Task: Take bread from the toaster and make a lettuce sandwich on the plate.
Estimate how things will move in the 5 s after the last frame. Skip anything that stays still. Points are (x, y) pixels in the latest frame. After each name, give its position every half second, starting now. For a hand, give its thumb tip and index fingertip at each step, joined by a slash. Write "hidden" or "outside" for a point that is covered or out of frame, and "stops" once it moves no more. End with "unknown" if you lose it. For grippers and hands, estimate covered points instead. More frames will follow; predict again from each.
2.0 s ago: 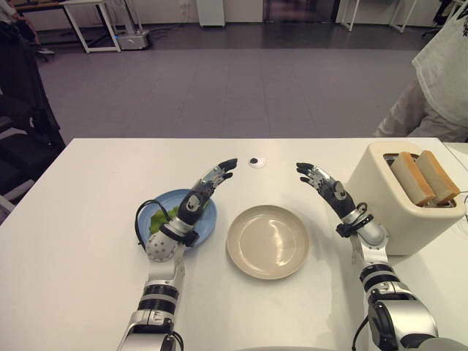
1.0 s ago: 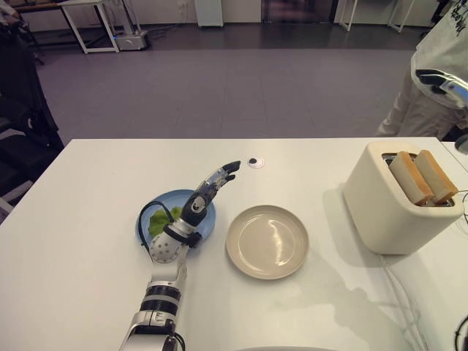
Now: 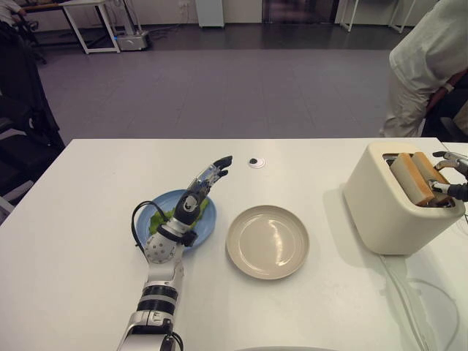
bread slice: (431, 178) (369, 197) (307, 216) (246, 235) (249, 239) stops
green lettuce leaf: (176, 219) (176, 220) (175, 220) (175, 220) (170, 224) (167, 226) (170, 225) (173, 222) (209, 226) (254, 233) (251, 232)
beige plate: (268, 242) (261, 241) (255, 240) (249, 238) stops
blue plate: (177, 220) (176, 220) (175, 220) (174, 220) (170, 224) stops
left robot hand: (194, 199)/(228, 172) (190, 206)/(210, 179) (186, 213)/(192, 185) (182, 220)/(174, 192) (167, 226)/(170, 213) (160, 210)/(162, 197) (181, 233)/(173, 204) (167, 231)/(168, 214) (201, 230)/(205, 218) (247, 229)/(253, 220) (248, 250)/(251, 205)
right robot hand: (431, 185)/(436, 168) (375, 207)/(374, 189) (319, 229)/(312, 209) (263, 251)/(249, 230) (285, 269)/(261, 229) (285, 264)/(263, 223) (285, 263)/(263, 224) (285, 263)/(263, 224) (288, 239)/(273, 203) (291, 211)/(286, 175) (302, 208)/(294, 166)

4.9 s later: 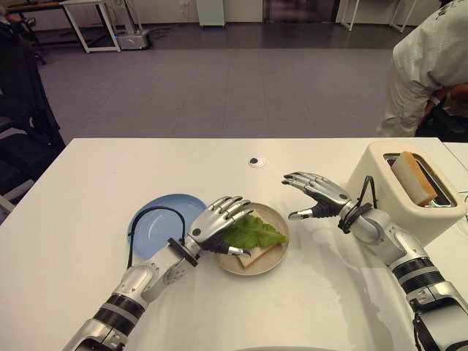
bread slice: (249, 239) (249, 239) (249, 239) (249, 239) (249, 239) (249, 239) (253, 240) (255, 241) (256, 236) (259, 222) (262, 208)
bread slice: (412, 178) (412, 178) (412, 178) (409, 165) (406, 152) (335, 179) (271, 216) (257, 229) (255, 227) (258, 215) (260, 200)
green lettuce leaf: (252, 232) (250, 230) (250, 230) (250, 230) (250, 230) (250, 230) (254, 234) (257, 239) (259, 236) (261, 222) (263, 208)
beige plate: (249, 238) (249, 238) (249, 238) (249, 238) (249, 238) (249, 238) (253, 239) (257, 240) (258, 235) (261, 222) (263, 207)
left robot hand: (250, 254)/(253, 211) (240, 232)/(244, 184) (246, 237)/(251, 191) (246, 238)/(251, 192) (246, 240)/(250, 193) (233, 230)/(235, 181) (226, 228)/(227, 173) (227, 238)/(231, 185) (229, 254)/(236, 217) (231, 267)/(240, 249) (218, 237)/(231, 206)
right robot hand: (289, 216)/(282, 182) (355, 172)/(344, 102) (416, 188)/(423, 158) (420, 167)/(422, 141) (425, 145)/(422, 123) (350, 167)/(342, 151) (272, 202)/(262, 191) (264, 208)/(248, 192) (281, 226)/(264, 207) (298, 263)/(288, 250) (305, 226)/(289, 211)

